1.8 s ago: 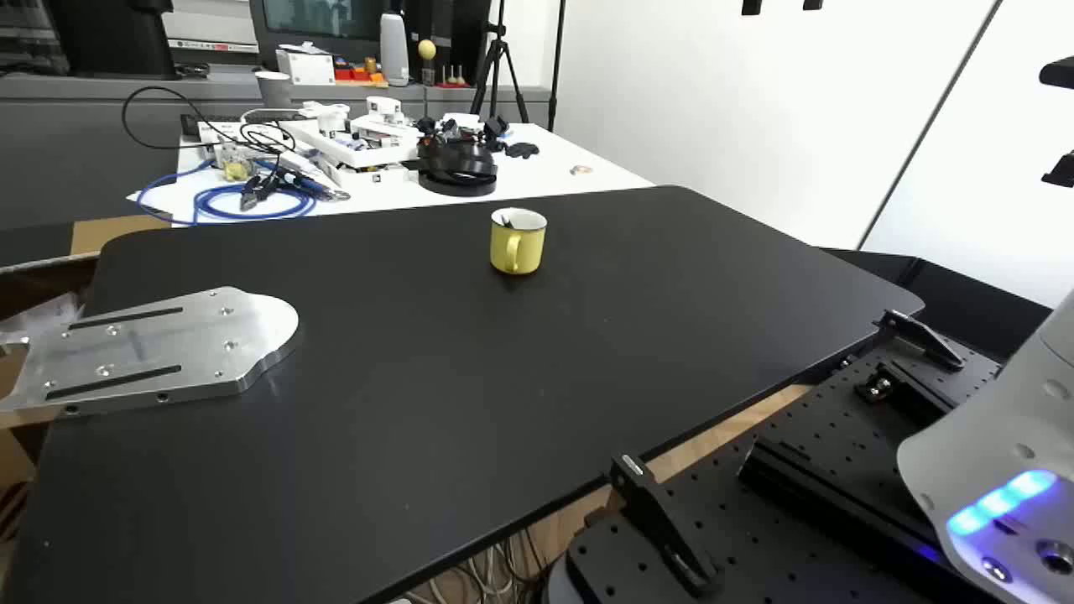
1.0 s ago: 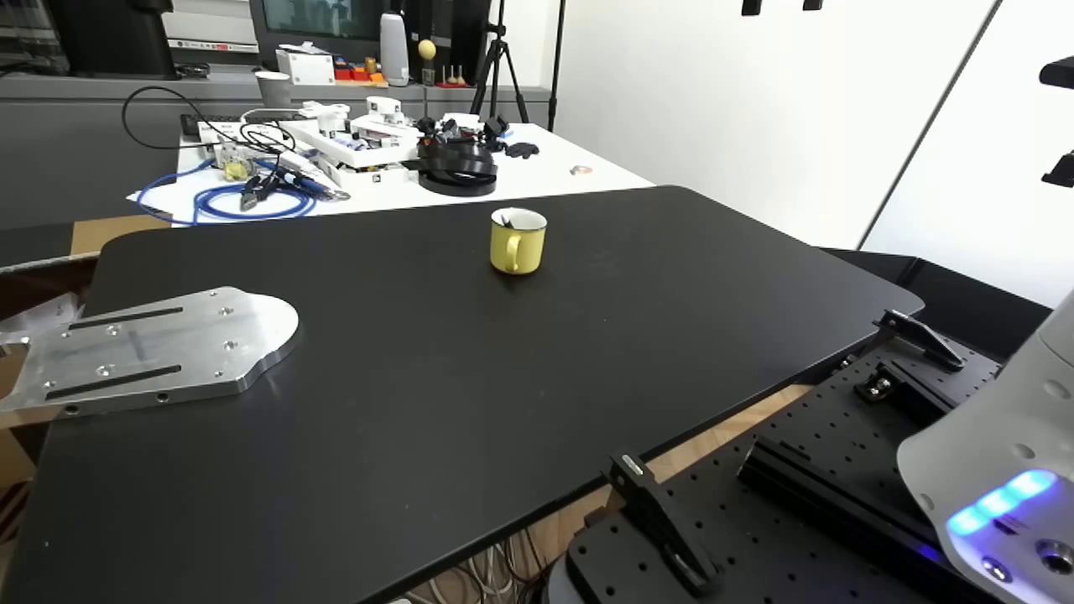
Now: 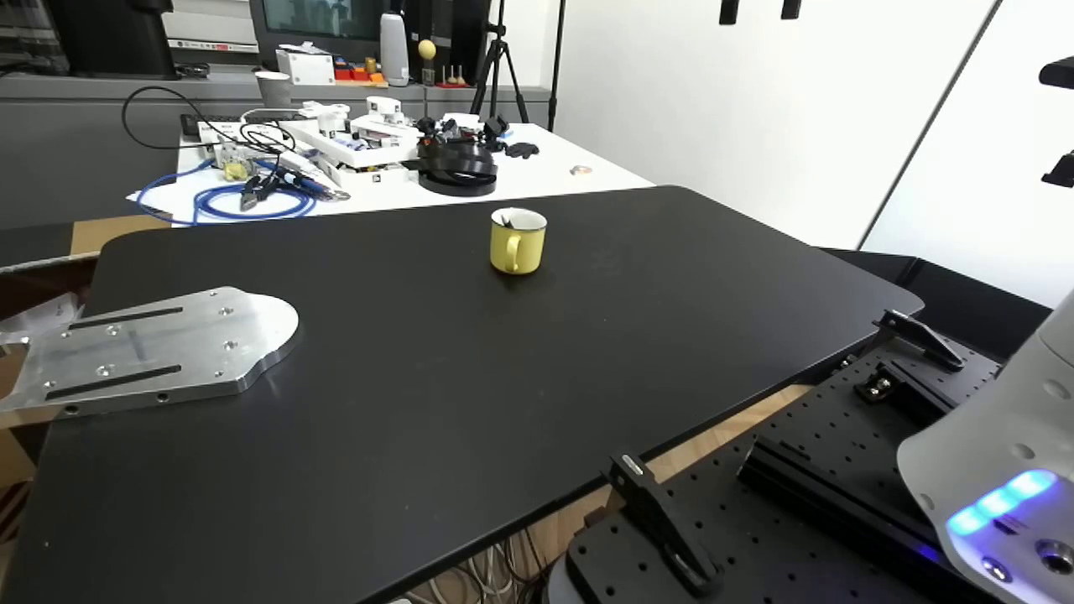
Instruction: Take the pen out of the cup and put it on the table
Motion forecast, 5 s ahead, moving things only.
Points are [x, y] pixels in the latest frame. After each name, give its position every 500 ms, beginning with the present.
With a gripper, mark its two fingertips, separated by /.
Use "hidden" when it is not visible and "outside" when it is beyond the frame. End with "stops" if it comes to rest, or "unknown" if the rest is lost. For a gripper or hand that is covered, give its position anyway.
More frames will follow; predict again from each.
gripper: [786, 17]/[729, 23] [692, 48]/[636, 54] [597, 83]/[537, 80] [560, 118]/[502, 114] [531, 150]/[481, 141] [529, 170]/[484, 161] [528, 187]/[484, 179] [526, 200]/[481, 192] [529, 206]/[484, 199] [537, 219]/[490, 215] [532, 227]/[497, 224]

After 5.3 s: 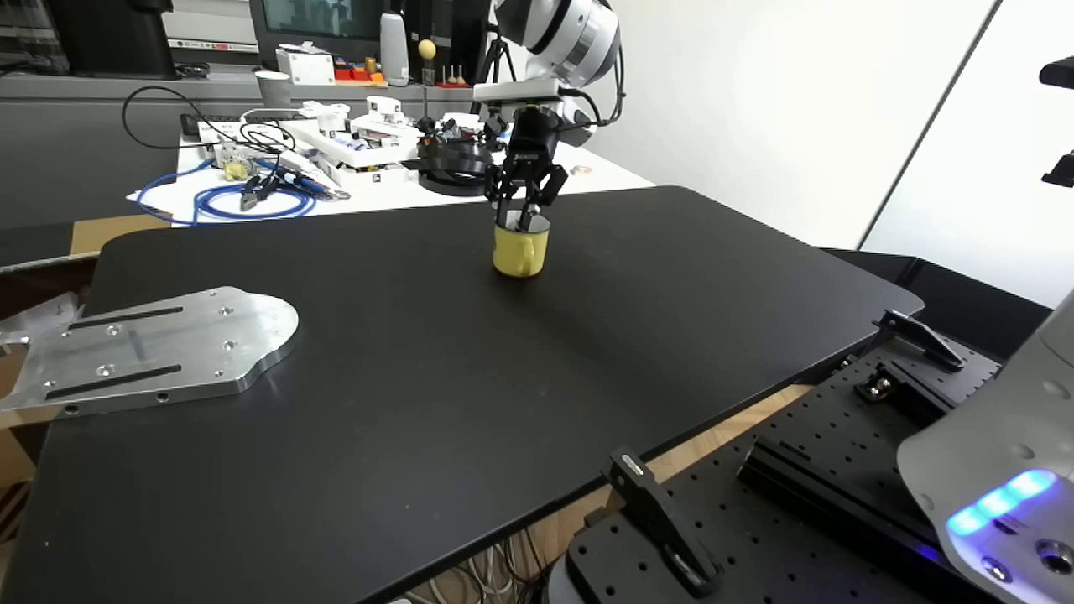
black and white pen: [520, 240] [521, 227] [519, 193] [524, 148] [558, 135] [604, 151] [614, 185] [603, 230] [597, 270] [600, 280] [596, 297]
gripper: [523, 229]/[501, 228] [515, 226]/[509, 225] [509, 179]/[503, 179] [513, 125]/[506, 124] [559, 118]/[550, 118] [613, 156]/[605, 155] [616, 197]/[608, 196] [603, 241]/[595, 240] [598, 277]/[590, 277] [601, 283]/[594, 282] [610, 284]/[583, 283]

